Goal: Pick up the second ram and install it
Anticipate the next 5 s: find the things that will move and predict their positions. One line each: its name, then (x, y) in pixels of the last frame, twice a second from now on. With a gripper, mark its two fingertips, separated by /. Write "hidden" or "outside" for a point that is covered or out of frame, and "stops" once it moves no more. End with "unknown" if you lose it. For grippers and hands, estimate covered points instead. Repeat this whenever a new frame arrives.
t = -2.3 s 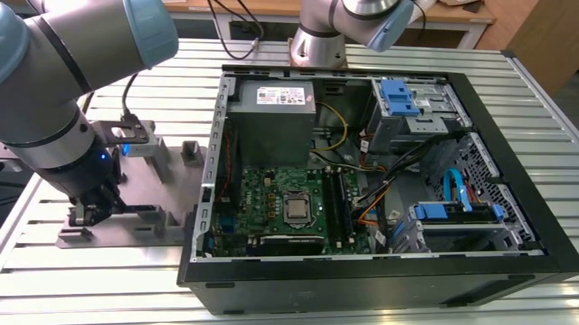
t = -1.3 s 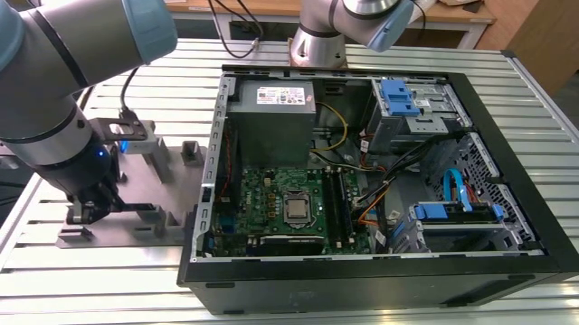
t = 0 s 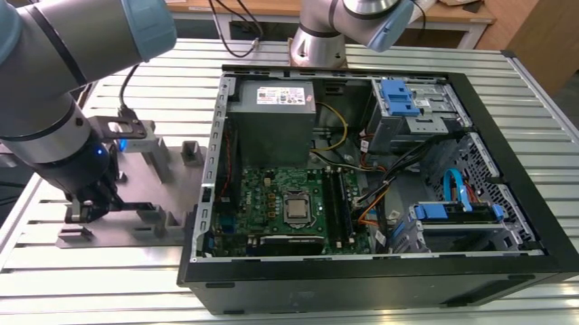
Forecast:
RAM stick: (111, 207) (110, 205) (109, 204) (108, 203) (107, 201) (106, 200) (105, 198) (103, 197) (102, 195) stops
gripper: (115, 207)/(115, 208) (114, 206)/(114, 207) (113, 204)/(112, 205) (112, 203)/(111, 204) (111, 202)/(110, 202) (109, 200)/(109, 201) (108, 199)/(108, 199) (107, 197)/(107, 198) (105, 196)/(105, 196) stops

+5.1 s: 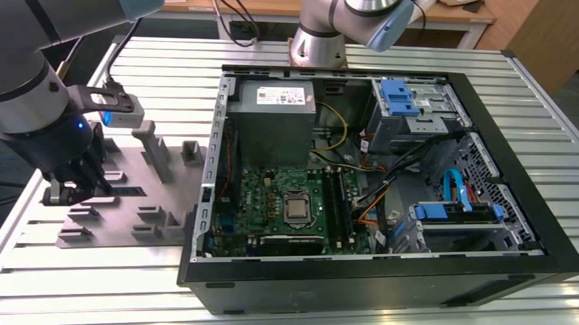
RAM stick: (100, 191) (96, 187) (93, 184) (92, 181) (90, 178) (87, 175) (85, 172) (81, 169) (77, 163) (72, 157) (63, 148)
gripper: (102, 192)/(102, 193) (98, 187)/(98, 187) (96, 184)/(96, 185) (94, 182)/(94, 183) (92, 179)/(91, 180) (89, 176)/(89, 177) (86, 173)/(86, 174) (83, 169)/(83, 170) (79, 164)/(79, 165) (74, 158)/(74, 159) (66, 148)/(65, 149)

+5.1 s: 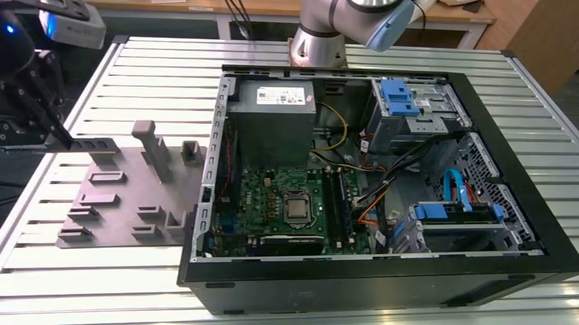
RAM stick: (61, 145) (51, 137) (50, 137) (51, 137) (53, 137) (61, 137) (71, 137) (84, 137) (95, 137) (105, 137) (116, 137)
gripper: (64, 146)/(63, 147) (56, 137)/(56, 138) (56, 137)/(56, 138) (57, 137)/(57, 138) (58, 137)/(58, 138) (66, 137)/(65, 138) (79, 137)/(79, 138) (91, 137)/(90, 138) (102, 138)/(101, 138) (112, 138)/(112, 138) (124, 138)/(124, 138)

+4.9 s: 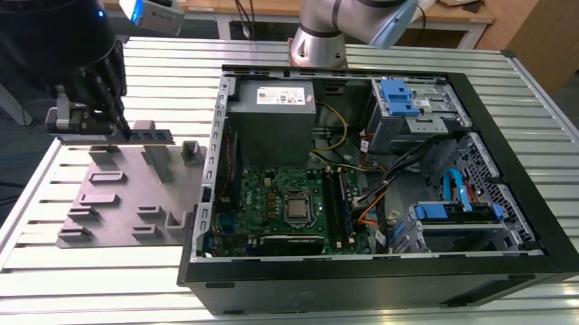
RAM stick: (114, 137) (125, 138) (137, 138) (149, 138) (161, 138) (173, 138) (185, 138) (198, 138) (211, 138) (224, 139) (238, 139)
gripper: (122, 138)/(122, 138) (133, 138)/(132, 139) (145, 138)/(144, 139) (157, 138)/(157, 139) (170, 138)/(169, 139) (182, 138)/(182, 139) (193, 138)/(193, 139) (206, 139)/(206, 139) (219, 139)/(219, 139) (231, 139)/(231, 139) (244, 139)/(244, 140)

